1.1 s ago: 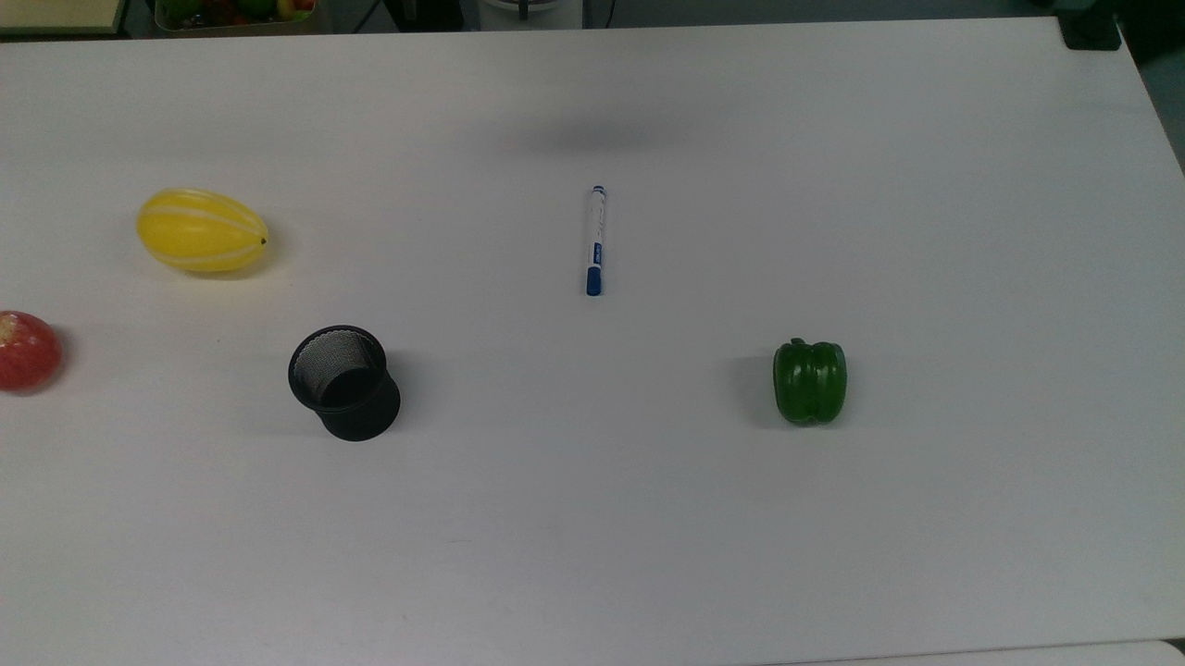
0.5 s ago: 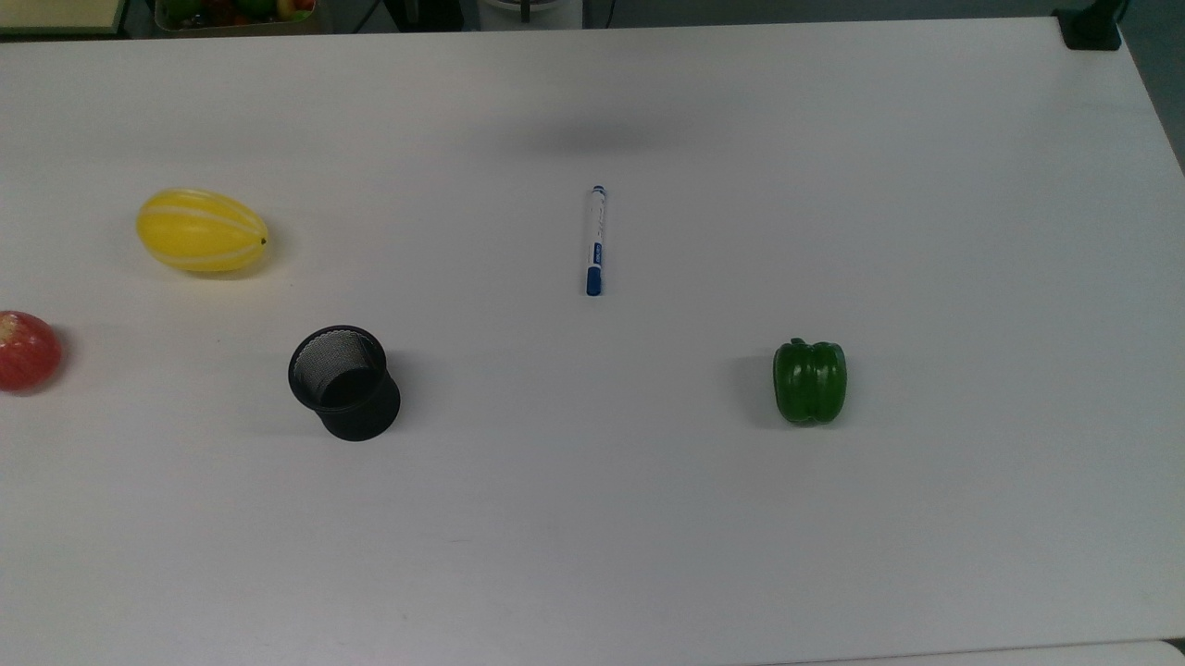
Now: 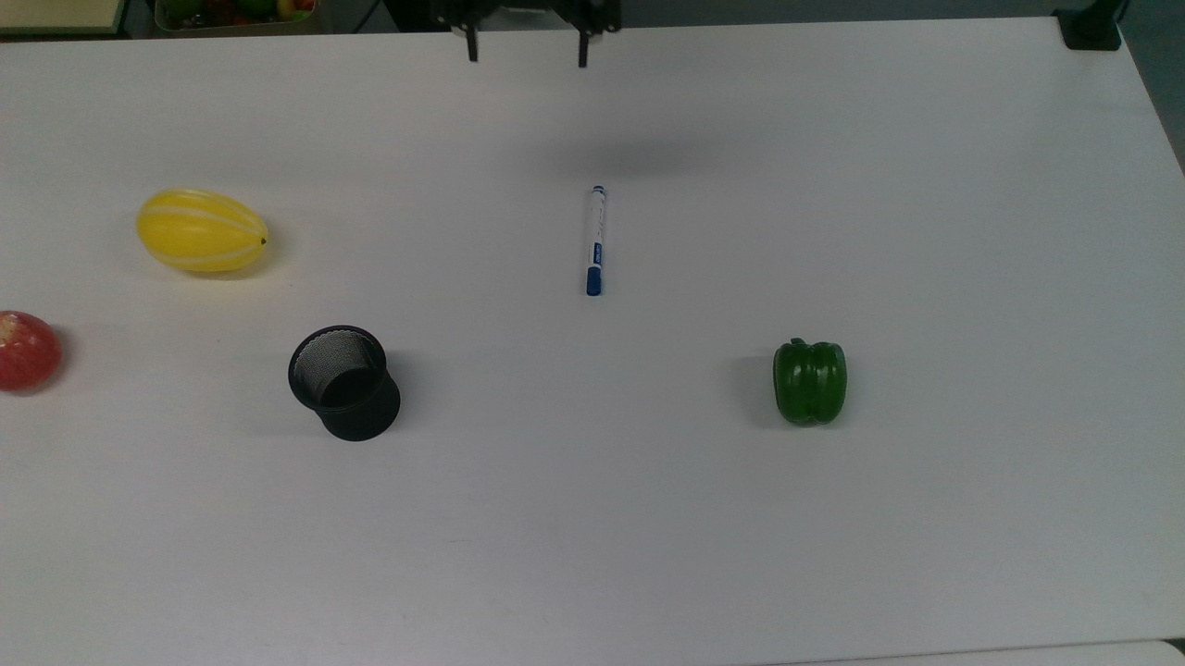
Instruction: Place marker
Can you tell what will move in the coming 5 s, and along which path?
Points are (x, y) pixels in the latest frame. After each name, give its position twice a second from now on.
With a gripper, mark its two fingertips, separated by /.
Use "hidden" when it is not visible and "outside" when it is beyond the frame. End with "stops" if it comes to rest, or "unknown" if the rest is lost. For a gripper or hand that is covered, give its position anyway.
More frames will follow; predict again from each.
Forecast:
white marker with blue cap: (596, 240) (596, 240) (596, 240) (596, 240) (592, 240) (581, 239) (583, 220) (577, 160) (532, 179) (423, 245) (330, 307)
gripper: (476, 53)/(574, 58) (509, 137)/(600, 139) (537, 227)/(618, 229) (540, 255)/(616, 256) (551, 268)/(604, 269) (576, 271)/(590, 271) (576, 265)/(591, 266) (566, 188)/(583, 189) (530, 191)/(547, 193) (399, 265)/(418, 268) (296, 322)/(315, 326)

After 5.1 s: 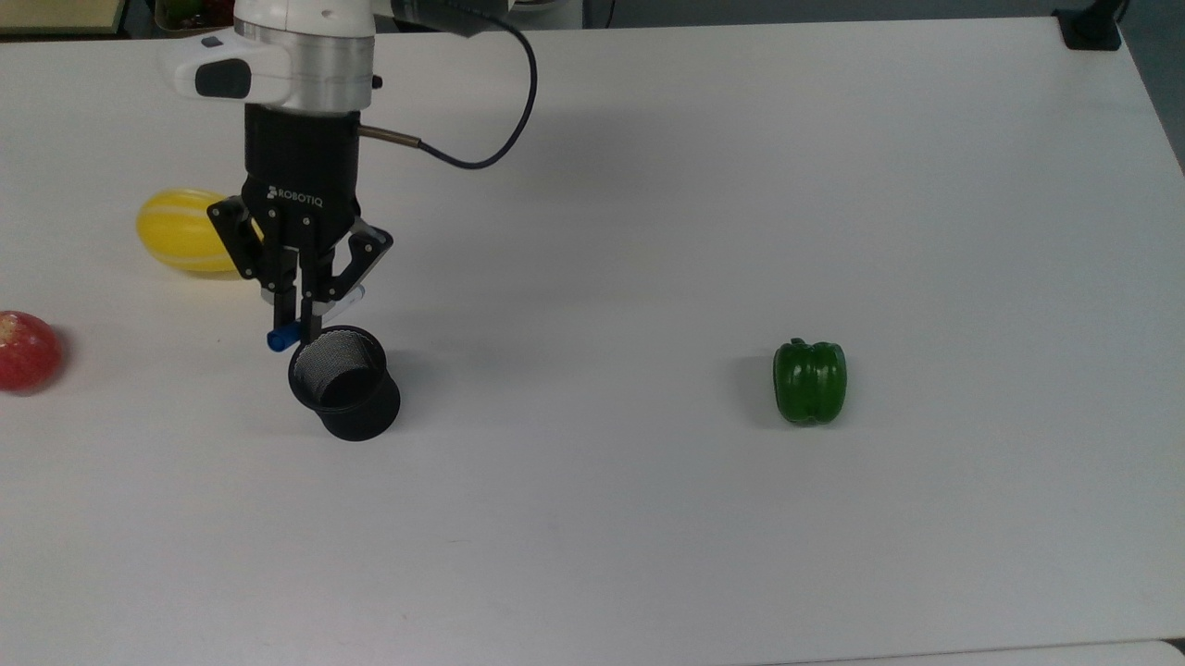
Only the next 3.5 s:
white marker with blue cap: (315, 318) (308, 360) (313, 385) (330, 384) stops
gripper: (287, 333)/(306, 338) (279, 377)/(298, 382) (286, 400)/(304, 405) (263, 388)/(330, 405) (253, 377)/(347, 401) (308, 348)/(407, 368) (422, 184)/(525, 201) (451, 47)/(555, 51)

